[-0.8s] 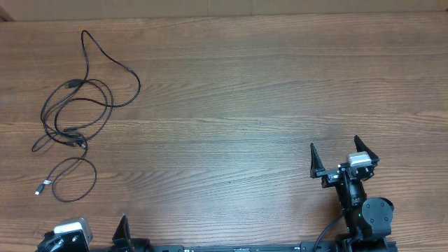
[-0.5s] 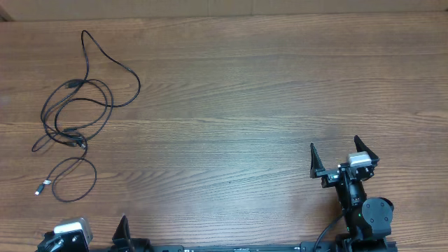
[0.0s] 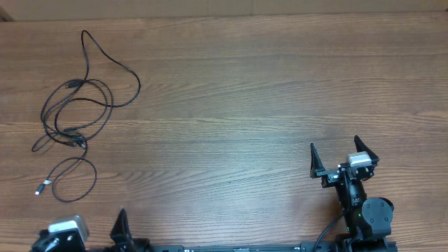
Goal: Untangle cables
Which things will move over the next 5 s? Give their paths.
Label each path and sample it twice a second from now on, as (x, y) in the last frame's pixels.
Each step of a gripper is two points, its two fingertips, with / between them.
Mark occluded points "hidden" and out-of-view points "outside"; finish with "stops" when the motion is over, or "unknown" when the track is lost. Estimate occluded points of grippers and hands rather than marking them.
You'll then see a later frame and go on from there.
robot's left gripper: (74, 221)/(123, 210) (90, 170)/(132, 160) (100, 144)/(142, 140) (118, 137)/(161, 143) (129, 145)/(167, 151) stops

